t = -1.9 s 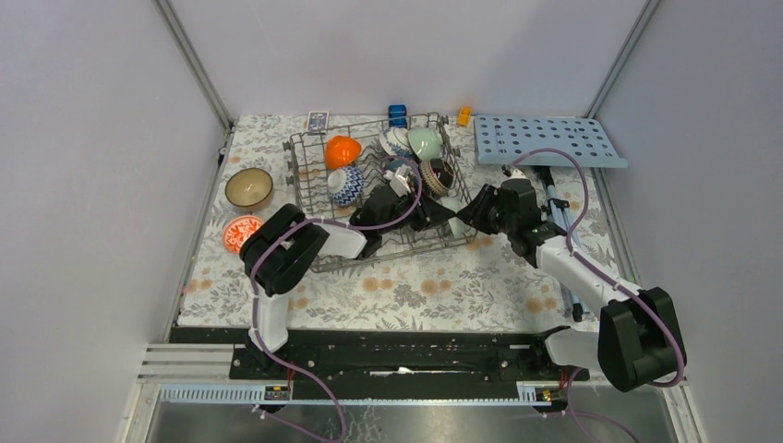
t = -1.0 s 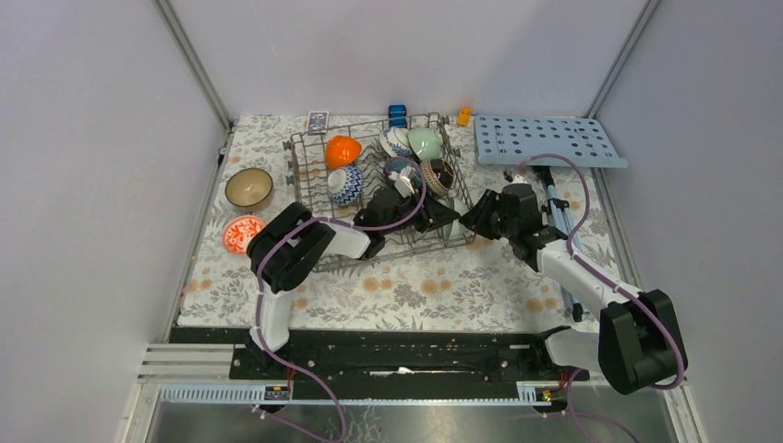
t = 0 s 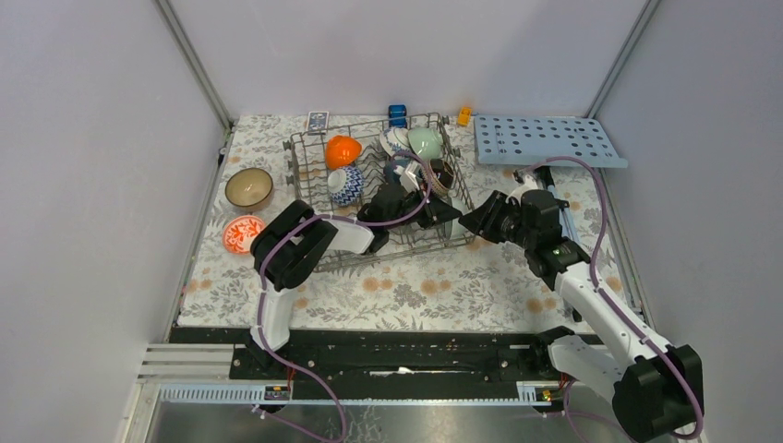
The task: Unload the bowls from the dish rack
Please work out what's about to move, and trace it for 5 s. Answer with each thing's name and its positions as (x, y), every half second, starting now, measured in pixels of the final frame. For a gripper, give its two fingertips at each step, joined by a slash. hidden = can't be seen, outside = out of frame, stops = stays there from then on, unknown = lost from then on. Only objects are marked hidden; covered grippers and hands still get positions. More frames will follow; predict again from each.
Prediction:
pale green bowl: (455, 218) (457, 216) (458, 207) (441, 189) (399, 196) (400, 251) (402, 296) (403, 312) (405, 327) stops
robot's left gripper: (462, 213)/(462, 213) (461, 213)/(461, 213) (459, 202)/(459, 202) (448, 184)/(448, 184) (405, 211)/(405, 211) (403, 279)/(403, 279) (400, 322)/(400, 322) (392, 338)/(392, 338) (391, 346)/(391, 346) (392, 350)/(392, 350) (390, 353)/(390, 353)
robot's right gripper: (460, 219)/(467, 222) (456, 221)/(463, 222) (453, 226)/(459, 226) (457, 221)/(469, 215) (460, 207)/(477, 202) (439, 196)/(464, 193) (434, 251)/(458, 239) (420, 295)/(437, 279) (411, 308)/(425, 296) (415, 309)/(424, 301) (414, 315)/(423, 308)

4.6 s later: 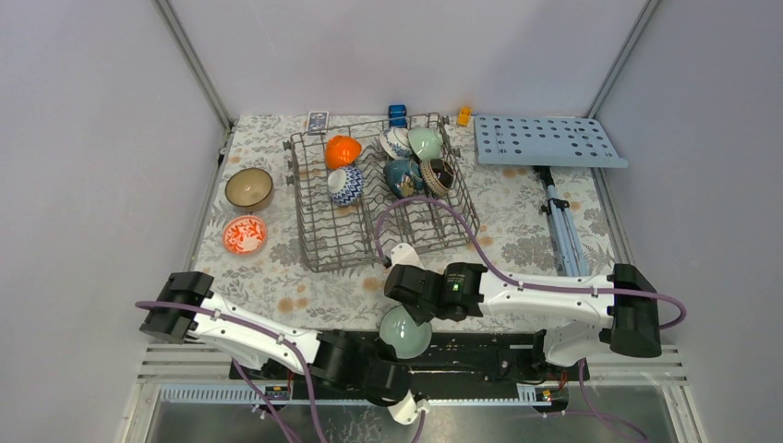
pale green bowl: (405, 332) (406, 333) (409, 330) (419, 310) (429, 290) (448, 267) (483, 242) (509, 217) (522, 207) stops
robot's left gripper: (391, 351)/(391, 351) (391, 353)/(391, 353) (402, 338)/(390, 358) (399, 293)/(407, 334) (357, 225)/(396, 237) (338, 237)/(375, 232) (342, 243)/(378, 237) (342, 249)/(377, 244) (340, 252)/(376, 247) stops
robot's right gripper: (414, 310)/(423, 303) (417, 317)/(424, 311) (428, 315)/(428, 315) (447, 273)/(447, 273) (459, 274)/(459, 274) (464, 279)/(464, 279) (509, 253)/(509, 253) (527, 227)/(527, 227) (538, 225)/(538, 225) (533, 222)/(534, 224) (527, 217)/(536, 227)

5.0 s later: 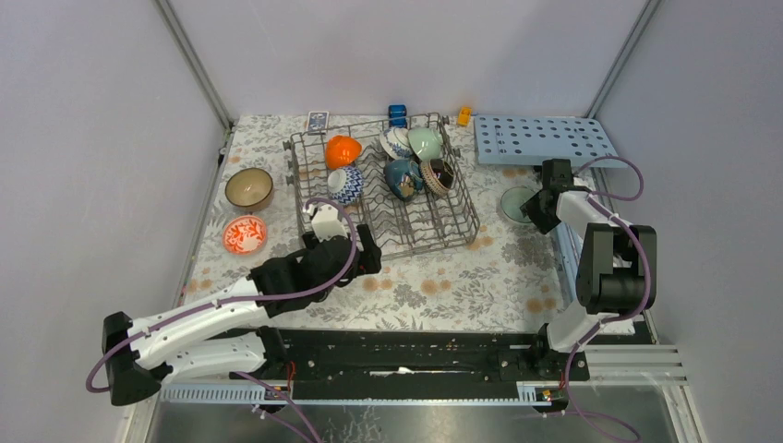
robot's left gripper: (343, 254)/(379, 250) (346, 251)/(383, 252) (364, 231)/(399, 236) (365, 212)/(396, 206) (370, 196)/(389, 182) (378, 181)/(391, 166) (384, 184)/(394, 170) (387, 181)/(395, 169) (390, 179)/(396, 170) (395, 177)/(399, 169) (399, 174)/(401, 169)
robot's right gripper: (526, 216)/(537, 228) (507, 183)/(531, 202) (459, 206)/(485, 214) (459, 219)/(475, 223) (457, 222)/(483, 230) (436, 177)/(459, 185) (413, 152)/(430, 161) (407, 161)/(419, 168) stops

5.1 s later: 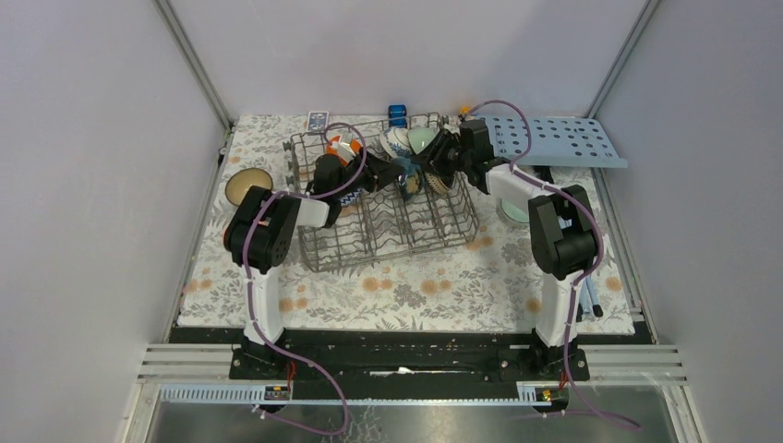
dark blue bowl with tan interior: (407, 179) (408, 180) (409, 180) (409, 181) (410, 181) (410, 181) (410, 180) (408, 169) (405, 159) (398, 180) (392, 230)
robot's left gripper: (402, 171)/(404, 167) (404, 172)/(406, 168) (405, 173)/(406, 171) (406, 172)/(406, 172) (406, 172)/(406, 172) (406, 173)/(406, 173) (405, 171)/(405, 171) (404, 165)/(404, 165) (398, 152)/(398, 152) (388, 168)/(388, 168) (390, 241)/(390, 241)
robot's right gripper: (412, 160)/(421, 167) (413, 162)/(421, 168) (414, 162)/(421, 168) (413, 160)/(422, 168) (411, 158)/(423, 169) (414, 149)/(427, 160) (427, 145)/(437, 157) (430, 159)/(436, 169) (442, 181)/(445, 189) (461, 208)/(470, 206) (473, 218)/(491, 217)

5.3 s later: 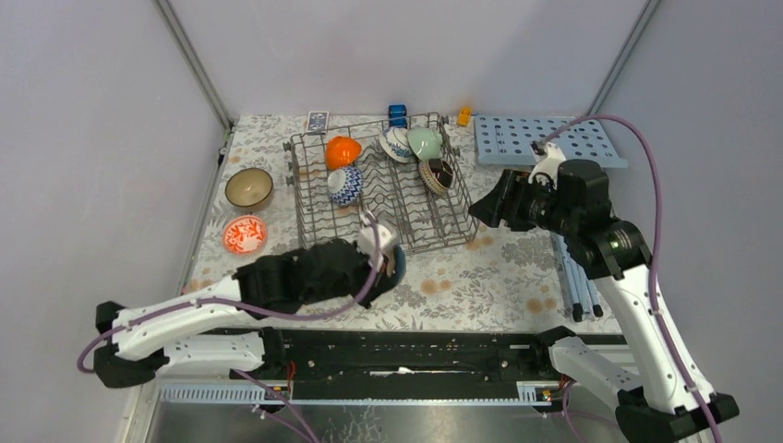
dark blue bowl with tan interior: (387, 264) (405, 295) (409, 319) (413, 327) (414, 333) (414, 336) (415, 336) (417, 328) (415, 306) (421, 297) (417, 296)
robot's left gripper: (394, 283)/(394, 283) (411, 327)/(411, 327) (401, 347)/(401, 347) (404, 353)/(404, 353) (403, 357)/(403, 357) (402, 360)/(402, 360) (402, 361)/(402, 361) (410, 332)/(403, 366) (398, 290)/(421, 325) (373, 274)/(408, 271) (376, 288)/(404, 282)
robot's right gripper: (470, 209)/(491, 210) (444, 216)/(470, 211) (430, 236)/(453, 227) (420, 297)/(438, 283) (417, 303)/(436, 288) (421, 314)/(434, 302) (428, 315)/(431, 312) (435, 311)/(435, 311) (441, 290)/(441, 290) (449, 288)/(449, 288) (440, 291)/(440, 291)

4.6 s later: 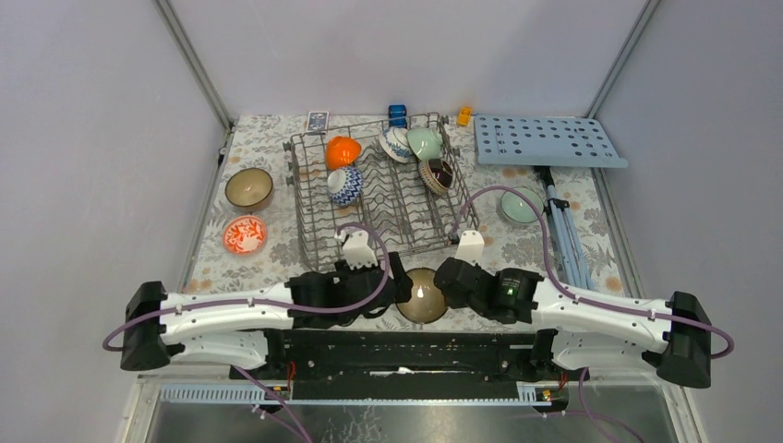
dark blue bowl with tan interior: (422, 295) (415, 296) (412, 294) (410, 294) (408, 294) (359, 246) (274, 172) (244, 159) (239, 166) (243, 175) (245, 180)
robot's left gripper: (375, 285)/(410, 280) (377, 291)/(404, 285) (383, 295)/(394, 293) (386, 295)/(388, 295) (382, 294)/(384, 294) (366, 233)/(368, 233) (260, 170)/(262, 168) (230, 174)/(231, 172) (228, 184)/(229, 183) (228, 191)/(229, 189) (230, 199)/(231, 197)
robot's right gripper: (446, 289)/(446, 289) (439, 291)/(439, 291) (436, 290)/(436, 290) (435, 290)/(435, 290) (412, 287)/(438, 285) (413, 280)/(439, 268) (400, 305)/(420, 287) (401, 308)/(420, 288) (411, 303)/(430, 283) stops

